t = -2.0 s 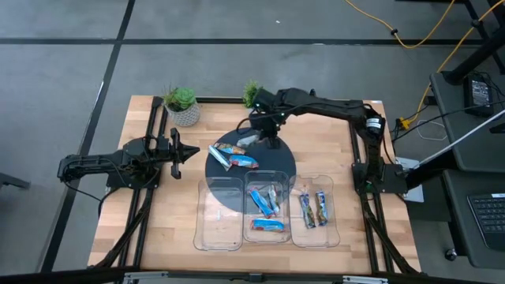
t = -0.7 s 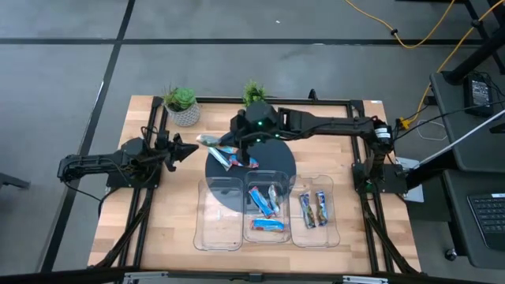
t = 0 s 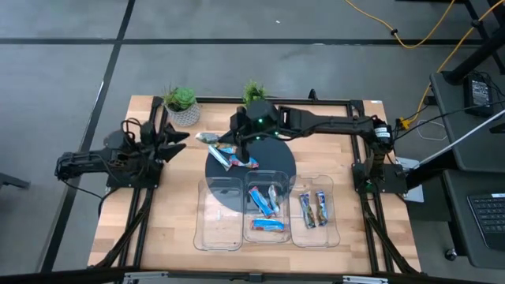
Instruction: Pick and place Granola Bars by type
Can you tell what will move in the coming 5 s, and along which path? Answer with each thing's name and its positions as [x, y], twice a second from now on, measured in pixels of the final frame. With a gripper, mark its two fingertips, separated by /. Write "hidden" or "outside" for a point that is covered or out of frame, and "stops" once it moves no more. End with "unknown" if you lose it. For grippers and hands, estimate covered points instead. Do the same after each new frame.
silver and blue granola bar: [210, 139] [206, 133] [207, 131] [206, 134] [206, 144] [206, 152] [214, 160] [222, 175] [224, 188] [223, 196] [222, 202]
robot's left gripper: [189, 134]/[186, 144] [202, 122]/[202, 139] [213, 121]/[213, 136] [213, 130]/[213, 132] [213, 141]/[213, 142] [214, 154]/[214, 155] [223, 161]/[223, 162] [234, 182]/[234, 183] [232, 196]/[233, 197] [231, 199]/[231, 200] [227, 201]/[227, 202]
robot's right gripper: [220, 140]/[220, 140] [215, 136]/[215, 136] [216, 135]/[216, 135] [216, 137]/[216, 137] [232, 150]/[232, 145] [257, 149]/[257, 143] [289, 150]/[289, 145] [302, 153]/[301, 146] [304, 160]/[302, 153] [305, 165]/[303, 158] [305, 167]/[303, 160]

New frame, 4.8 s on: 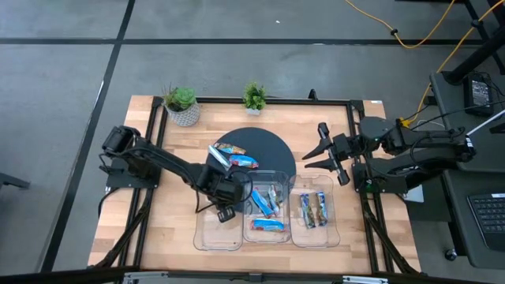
robot's left gripper: [228, 202]/[228, 203] [226, 200]/[227, 202] [226, 200]/[229, 206] [233, 199]/[236, 207] [228, 182]/[232, 191] [227, 160]/[231, 168] [216, 123]/[222, 131] [220, 92]/[226, 100] [219, 104]/[223, 111] [226, 117]/[229, 125] [231, 131]/[231, 138]

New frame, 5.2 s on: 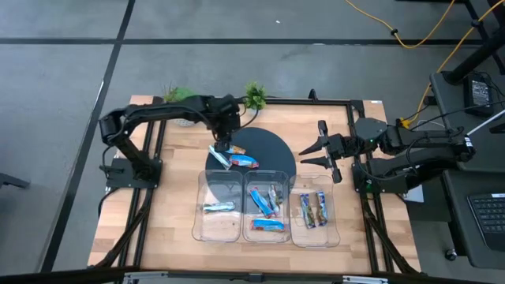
blue and orange granola bar: [230, 148] [230, 148] [230, 148] [230, 148] [230, 148] [238, 137] [242, 128] [239, 125] [234, 126] [232, 140] [228, 164]
robot's left gripper: [231, 133]/[231, 141] [231, 142]/[230, 150] [232, 143]/[230, 153] [232, 144]/[231, 153] [230, 147]/[230, 150] [237, 137]/[237, 138] [241, 126]/[241, 127] [238, 123]/[238, 124] [233, 122]/[234, 123] [232, 135]/[232, 136] [228, 166]/[228, 168]

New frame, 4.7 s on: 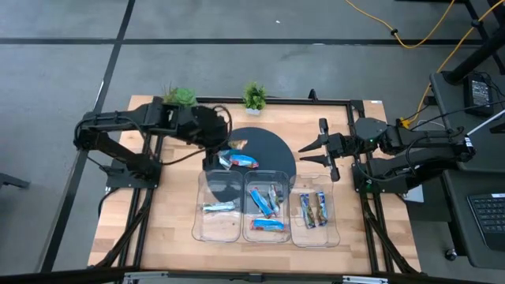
blue and orange granola bar: [231, 148] [226, 175] [223, 193] [225, 204] [225, 212] [222, 220] [220, 224] stops
robot's left gripper: [231, 146]/[231, 147] [226, 177]/[226, 178] [219, 193]/[219, 194] [224, 203]/[224, 205] [226, 206]/[227, 207] [224, 218]/[224, 219] [225, 217]/[225, 218] [219, 220]/[219, 221] [217, 219]/[218, 224] [217, 213]/[218, 219] [223, 185]/[225, 190]

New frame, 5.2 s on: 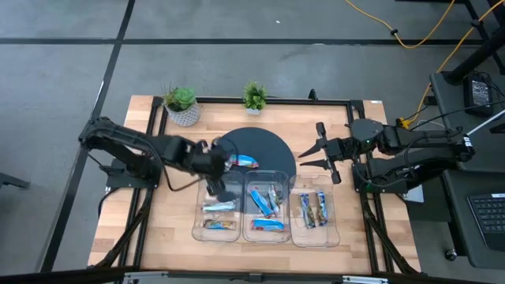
blue granola bar with silver back: [219, 158] [219, 158] [219, 158] [219, 158] [219, 158] [219, 158] [219, 159] [219, 159] [221, 153] [226, 143] [223, 143]
robot's left gripper: [220, 168]/[223, 173] [211, 145]/[212, 150] [213, 139]/[213, 145] [215, 139]/[214, 146] [218, 145]/[215, 157] [222, 149]/[219, 160] [222, 154]/[219, 165] [221, 158]/[220, 161] [217, 156]/[217, 156] [229, 135]/[229, 135] [230, 135]/[230, 135]

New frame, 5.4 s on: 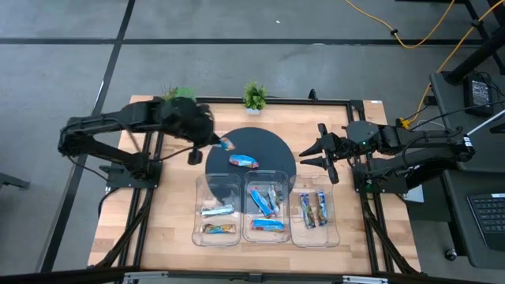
blue granola bar with silver back: [222, 142] [218, 156] [224, 174] [223, 185] [222, 185] [221, 185] [220, 186] [222, 189] [223, 193] stops
robot's left gripper: [222, 141]/[222, 141] [216, 151]/[216, 151] [224, 174]/[224, 174] [223, 185]/[223, 186] [222, 185]/[222, 186] [222, 187]/[222, 187] [220, 187]/[220, 187] [221, 187]/[221, 187] [221, 186]/[220, 189] [229, 168]/[228, 176] [237, 133]/[237, 142]
robot's right gripper: [300, 162]/[299, 156] [299, 157]/[299, 151] [299, 156]/[299, 150] [298, 152]/[298, 146] [297, 148]/[297, 147] [310, 147]/[310, 147] [325, 151]/[325, 151] [317, 162]/[317, 162] stops

